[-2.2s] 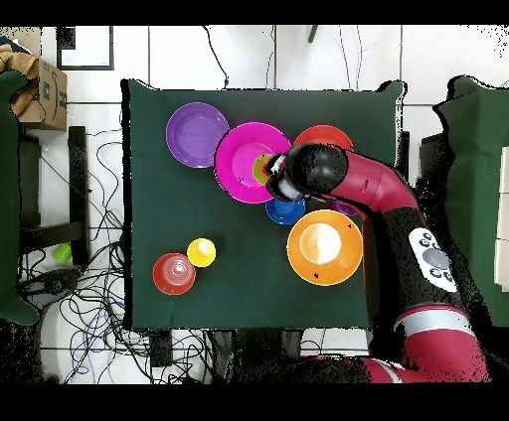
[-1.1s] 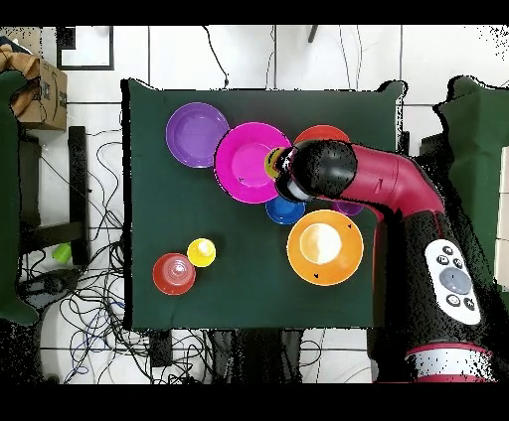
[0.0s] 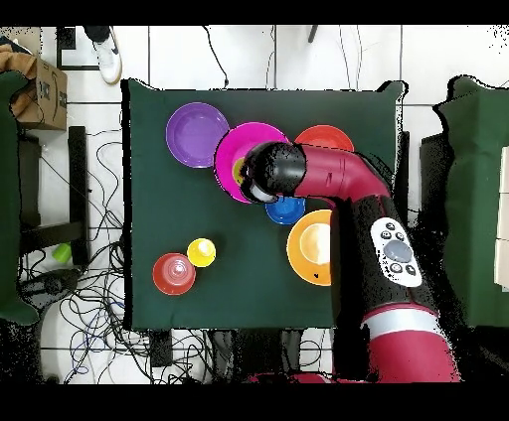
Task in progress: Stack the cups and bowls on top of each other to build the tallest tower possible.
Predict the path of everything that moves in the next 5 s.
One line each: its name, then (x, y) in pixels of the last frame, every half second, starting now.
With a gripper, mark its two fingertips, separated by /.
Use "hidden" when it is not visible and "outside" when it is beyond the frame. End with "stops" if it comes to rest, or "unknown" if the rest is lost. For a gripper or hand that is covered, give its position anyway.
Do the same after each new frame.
gripper: (266, 177)/(266, 177) (268, 176)/(268, 176) (268, 183)/(268, 183) (268, 183)/(268, 183) (270, 178)/(270, 178) (272, 175)/(272, 175) (273, 172)/(273, 172) (273, 171)/(273, 171) (271, 167)/(271, 167) stops

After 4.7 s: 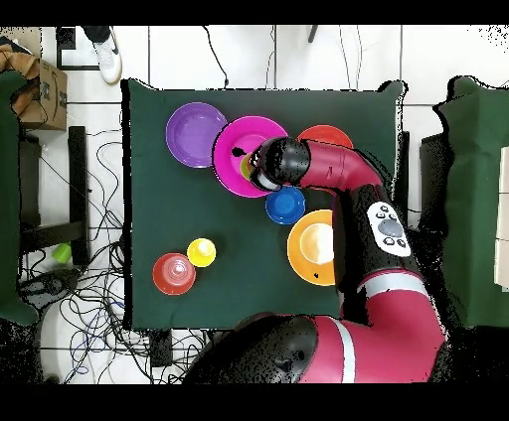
gripper: (270, 165)/(270, 165) (270, 165)/(270, 165) (270, 165)/(270, 165) (262, 163)/(275, 171) (259, 163)/(272, 171) (260, 162)/(273, 170) (264, 158)/(278, 167) (269, 157)/(283, 167) (289, 160)/(303, 171) (316, 171)/(329, 183) (320, 173)/(332, 184)

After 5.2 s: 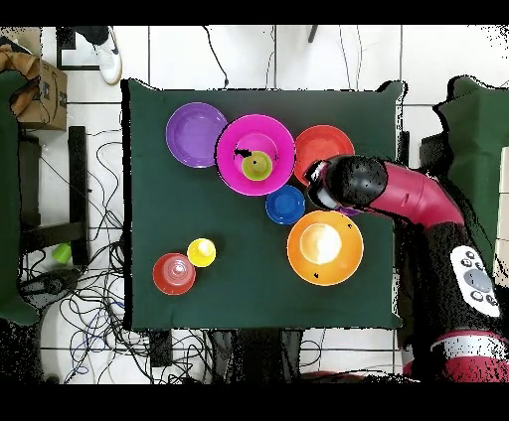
gripper: (316, 178)/(329, 188) (316, 178)/(328, 188) (322, 174)/(334, 184) (323, 171)/(335, 181) (323, 166)/(335, 176) (328, 151)/(341, 160) (333, 147)/(346, 154) (336, 144)/(349, 152) (337, 145)/(350, 152) (341, 149)/(354, 155) (348, 156)/(362, 161)

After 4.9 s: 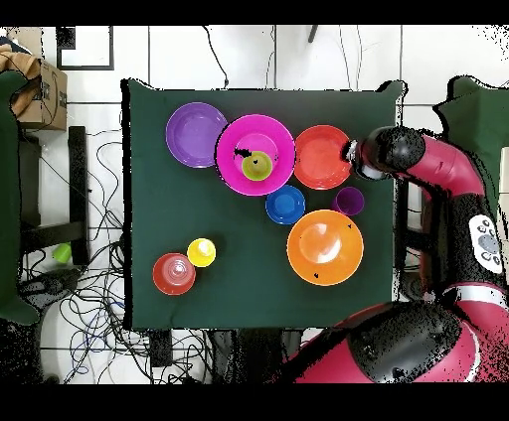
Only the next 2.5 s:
gripper: (347, 155)/(361, 160) (346, 160)/(360, 165) (338, 166)/(351, 170) (337, 166)/(351, 170) (339, 167)/(352, 171) (339, 172)/(353, 176)

